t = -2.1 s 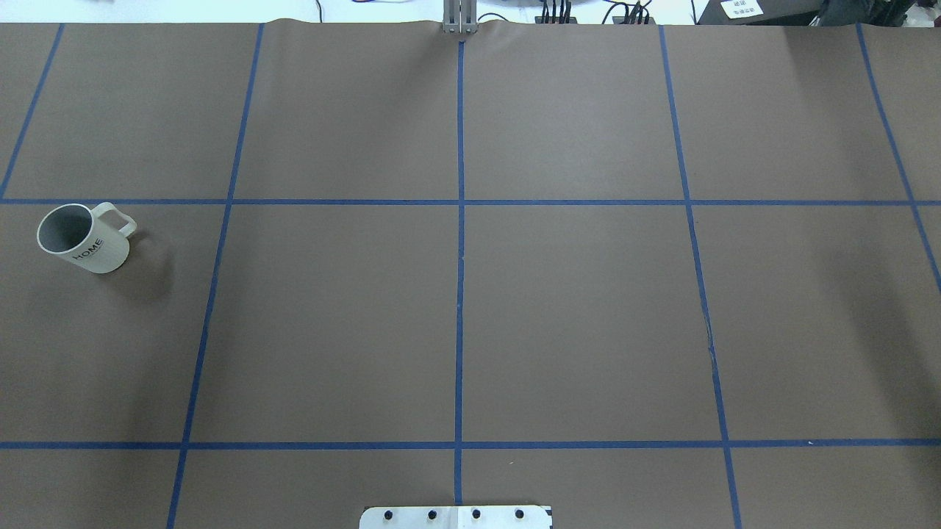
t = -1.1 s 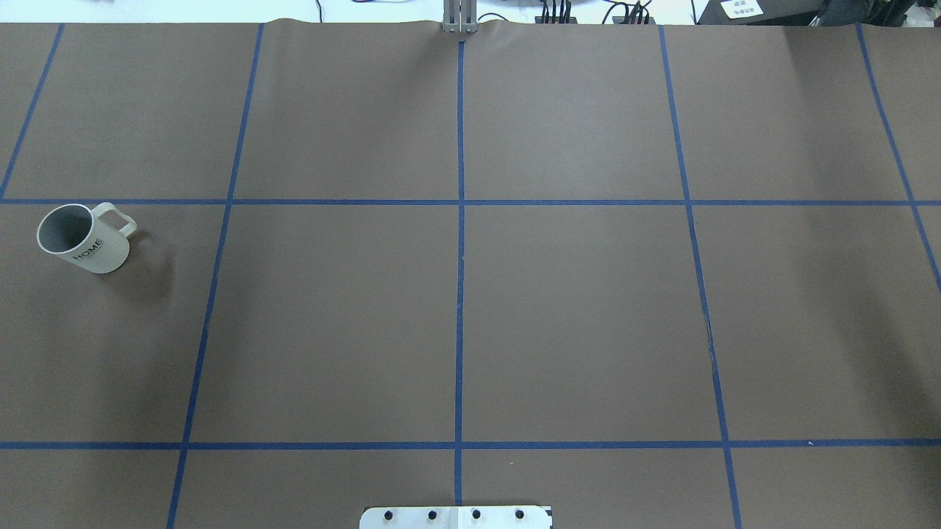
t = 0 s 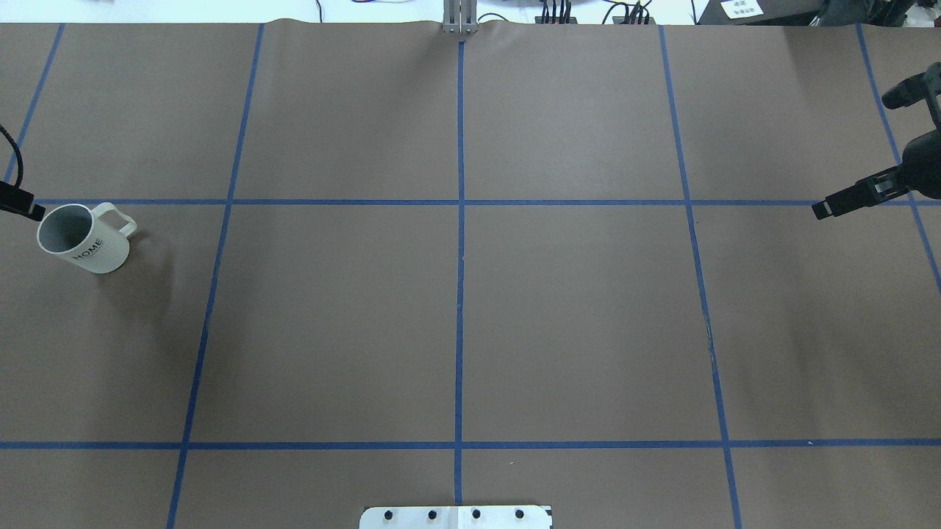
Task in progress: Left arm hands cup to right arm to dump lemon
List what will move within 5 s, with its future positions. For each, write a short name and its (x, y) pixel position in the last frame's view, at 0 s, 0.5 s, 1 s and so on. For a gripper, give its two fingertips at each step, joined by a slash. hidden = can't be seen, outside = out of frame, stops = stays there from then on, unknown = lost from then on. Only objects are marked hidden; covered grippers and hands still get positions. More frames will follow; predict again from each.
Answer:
white mug: (87, 238) (87, 238) (87, 238) (88, 242) (118, 195) (170, 112) (243, 72) (340, 72) (389, 81) (436, 109) (473, 131)
robot's left gripper: outside/(39, 214) (15, 220)/(60, 227) (40, 229)/(56, 232) (50, 231)/(52, 231) (66, 196)/(67, 196) (129, 115)/(131, 114) (215, 75)/(217, 73) (304, 82)/(305, 80) (357, 93)/(358, 91) (404, 120)/(405, 117) (445, 145)/(446, 143)
robot's right gripper: (816, 211)/(863, 193) (813, 211)/(860, 193) (813, 211)/(859, 192) (804, 202)/(851, 183) (757, 159)/(802, 137) (676, 132)/(723, 102) (593, 126)/(639, 88) (521, 147)/(567, 103) (476, 171)/(526, 126) (462, 175)/(514, 131) (462, 174)/(515, 131)

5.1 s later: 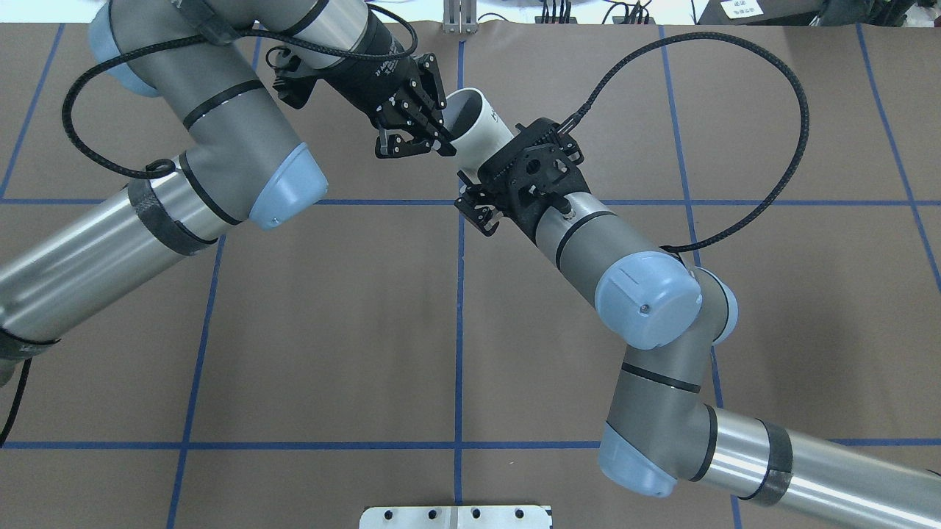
white mug: (479, 135) (493, 145) (494, 146) (487, 148) (491, 142) (512, 125) (578, 101) (673, 87) (756, 93) (886, 144) (938, 184)
robot's left gripper: (450, 150)/(451, 148) (465, 165)/(466, 163) (468, 167)/(469, 165) (465, 177)/(475, 156) (407, 159)/(444, 95) (321, 141)/(366, 83) (222, 156)/(270, 116) (130, 156)/(180, 145) (16, 136)/(69, 142) outside/(39, 144) outside/(37, 145)
robot's right gripper: (463, 174)/(515, 131) (466, 174)/(518, 131) (466, 174)/(518, 131) (464, 176)/(511, 136) (468, 175)/(515, 135) (493, 147)/(543, 112) (552, 128)/(601, 97) (650, 112)/(699, 83) (733, 128)/(783, 103) (842, 163)/(888, 144) outside

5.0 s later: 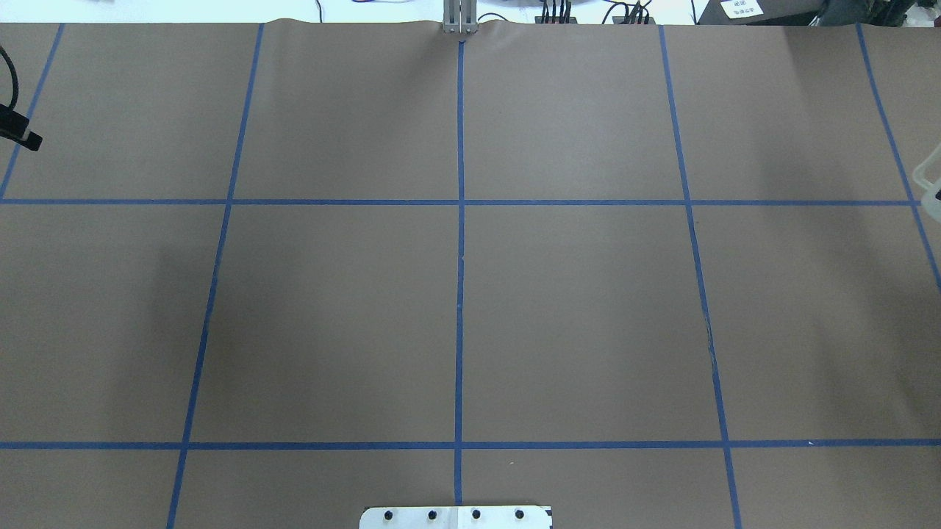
robot's right gripper: (939, 184)/outside outside outside outside outside outside outside outside outside outside outside

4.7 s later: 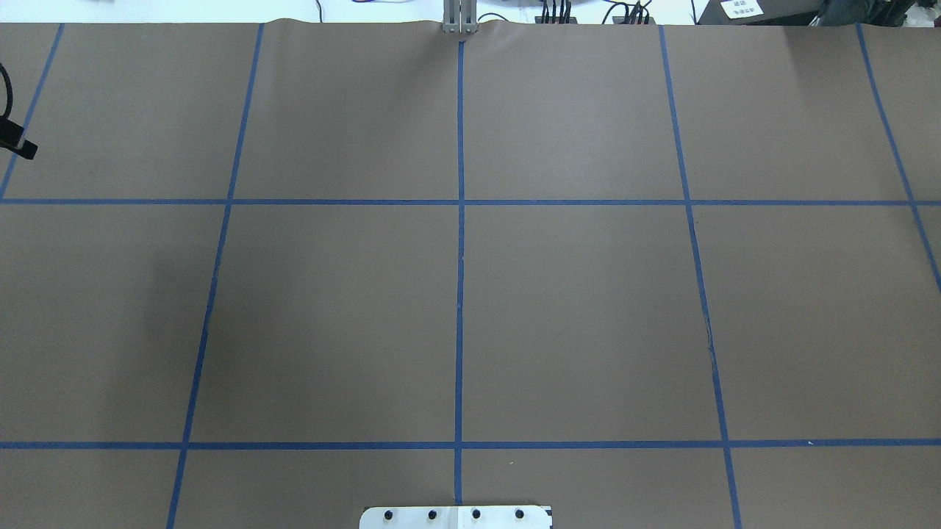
white mug: hidden hidden (938, 220) (922, 209) (889, 156) (830, 81) (749, 50) (666, 70) (583, 94) (501, 117) (470, 122)
robot's left gripper: outside/(32, 154) outside/(31, 156) outside/(31, 157) outside/(37, 151) (8, 135)/(59, 140) (60, 122)/(108, 113) (165, 143)/(218, 121) (273, 132)/(329, 103) (331, 111)/(388, 76) (357, 112)/(415, 75) (370, 121)/(427, 84)
robot's right gripper: outside outside outside (913, 230)/(937, 216) (850, 171)/(878, 143) (792, 103)/(822, 73) (710, 74)/(747, 44) (628, 79)/(672, 51) (550, 108)/(596, 79) (479, 142)/(527, 113) (444, 155)/(493, 125)

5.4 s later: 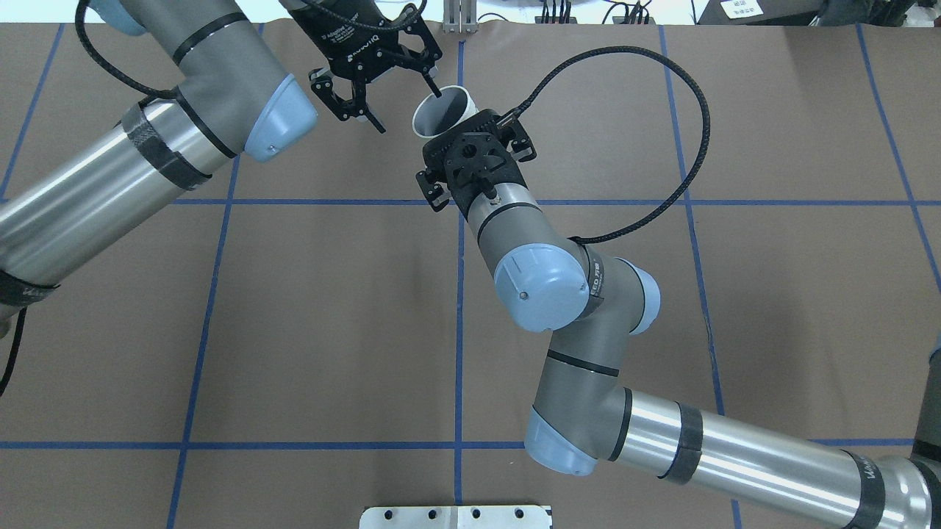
white mug: (450, 125) (446, 122) (447, 120) (448, 119) (448, 119) (449, 119) (452, 122) (455, 128) (445, 128) (414, 122) (341, 133)
robot's left gripper: (384, 127)/(436, 94) (397, 137)/(440, 111) (411, 135)/(429, 123) (413, 134)/(427, 125) (419, 130)/(421, 129) (419, 130)/(421, 129) (420, 133)/(422, 132) (420, 133)/(422, 132) (412, 128)/(414, 127) (382, 122)/(384, 121) (306, 130)/(308, 129)
robot's right gripper: (433, 151)/(484, 123) (430, 149)/(481, 121) (432, 147)/(483, 119) (433, 145)/(484, 118) (432, 146)/(484, 117) (430, 145)/(487, 115) (434, 150)/(494, 118) (437, 171)/(499, 137) (465, 165)/(527, 130) (533, 129)/(592, 102) (627, 126)/(686, 107)

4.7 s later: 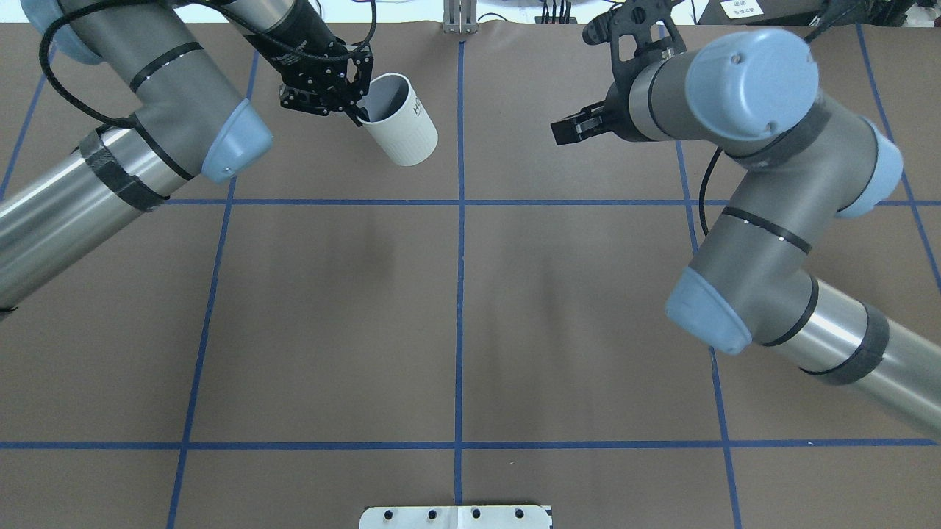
white mug: (397, 119) (310, 140) (222, 174) (134, 209) (85, 234) stops
robot's left gripper: (362, 120)/(364, 119) (268, 139)/(270, 138) (137, 167)/(139, 167) (56, 206)/(58, 207) (48, 220)/(50, 220) (46, 221)/(59, 224) outside/(49, 212) outside outside outside outside
robot's right gripper: (565, 127)/(624, 103) (666, 128)/(725, 108) (776, 132)/(836, 118) (870, 139)/(929, 120) (904, 147)/outside (909, 155)/outside (921, 163)/outside outside outside outside outside

